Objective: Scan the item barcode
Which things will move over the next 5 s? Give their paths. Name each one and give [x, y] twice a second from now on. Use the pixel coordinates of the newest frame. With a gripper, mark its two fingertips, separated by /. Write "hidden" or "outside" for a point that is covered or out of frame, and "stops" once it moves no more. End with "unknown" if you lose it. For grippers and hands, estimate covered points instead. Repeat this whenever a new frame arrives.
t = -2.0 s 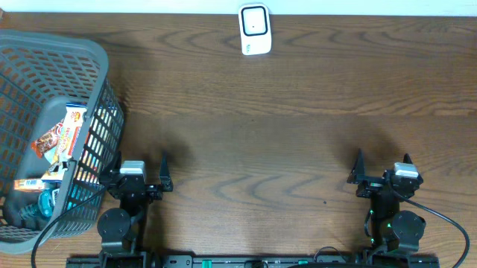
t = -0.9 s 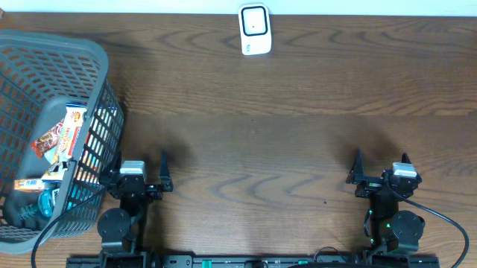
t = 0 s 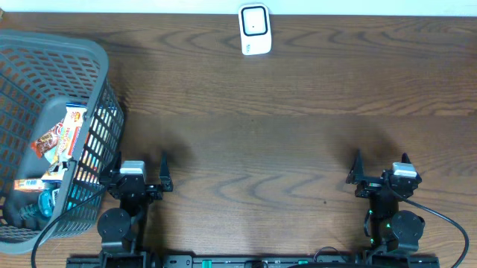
robot's left gripper: [121, 152]/[163, 153] [121, 152]/[163, 153] [121, 152]/[163, 153] [121, 152]/[163, 153] [121, 152]/[163, 153] [121, 152]/[163, 153] [121, 152]/[163, 153] [121, 152]/[163, 153] [140, 147]/[179, 155] [137, 139]/[177, 153] [131, 123]/[173, 130]

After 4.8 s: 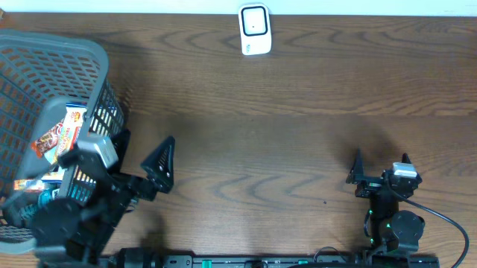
large white and yellow wipes pack: [73, 143] [73, 143] [73, 143] [73, 143] [73, 142] [74, 142] [75, 136] [62, 115] [37, 75] [123, 70] [222, 114]
robot's left gripper: [129, 129]/[171, 137] [139, 126]/[178, 131] [34, 121]/[79, 87] outside/[8, 133] [37, 190]/[49, 151] [59, 188]/[70, 153] [77, 163]/[80, 152] [63, 130]/[63, 128] [14, 102]/[15, 101] [99, 66]/[100, 66] [213, 124]/[214, 124]

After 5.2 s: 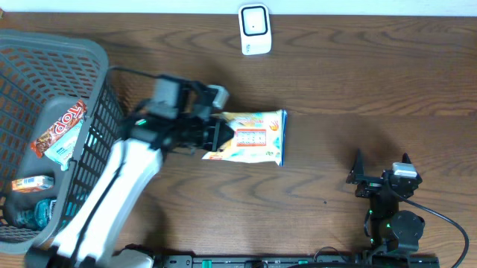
large white and yellow wipes pack: [245, 138] [277, 149] stops
blue Listerine mouthwash bottle: [49, 212] [49, 212] [49, 212] [49, 212] [49, 212] hidden hidden hidden hidden hidden [73, 106]
robot's left gripper: [233, 133]/[234, 133] [253, 134]/[267, 139] [203, 92]/[237, 93] [28, 131]/[62, 92] [31, 211]/[44, 169] [55, 229]/[62, 191] [66, 232]/[71, 196] [61, 217]/[64, 199] [60, 203]/[62, 180] [22, 158]/[19, 132] [91, 110]/[91, 90]

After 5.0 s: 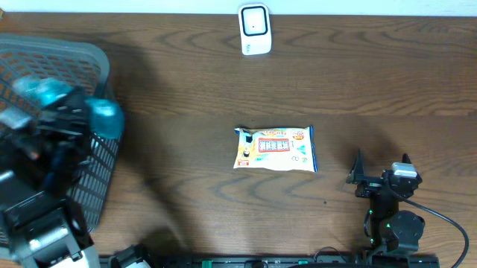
blue Listerine mouthwash bottle: [73, 106] [189, 113] [243, 131] [240, 139] [234, 140] [227, 141] stops
robot's left gripper: [91, 110]/[91, 90] [199, 121]/[217, 108] [236, 142]/[257, 136] [236, 144]/[256, 140] [210, 124]/[244, 119] [117, 95]/[158, 78] [13, 160]/[28, 117] [39, 191]/[43, 153] [39, 203]/[41, 169] [44, 189]/[45, 188] [20, 161]/[20, 158]

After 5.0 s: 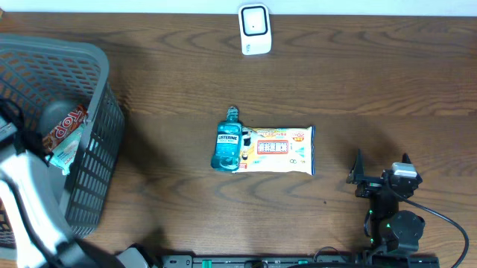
small orange packet: hidden [107, 61] [253, 95] [262, 113] [258, 113] stops
small light teal packet: [68, 148] hidden [68, 148] [68, 148] [68, 148] hidden [68, 148] [68, 148] [68, 148] [69, 147] [30, 92]
robot's left gripper: [20, 161]/[20, 158] [132, 73]/[133, 71] [256, 106]/[259, 107] [265, 123]/[270, 123] [252, 101]/[288, 103] [49, 95]/[93, 63] [15, 153]/[28, 112] [53, 166]/[67, 132] [56, 174]/[71, 142] [62, 158]/[63, 156] [17, 111]/[18, 108]

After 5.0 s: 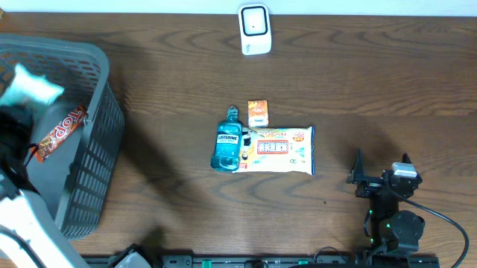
small light teal packet: [30, 92] [201, 85] [292, 111] [310, 125] [310, 133] [315, 126] [319, 120] [321, 115] stops
robot's left gripper: [17, 111]/[18, 108] [192, 79]/[194, 79] [294, 99]/[297, 100] [286, 122]/[310, 126] [298, 105]/[299, 105] [303, 137]/[304, 137] [308, 138]/[310, 138] [289, 111]/[306, 114] [127, 32]/[175, 25] [10, 144]/[23, 101] [36, 152]/[39, 116]

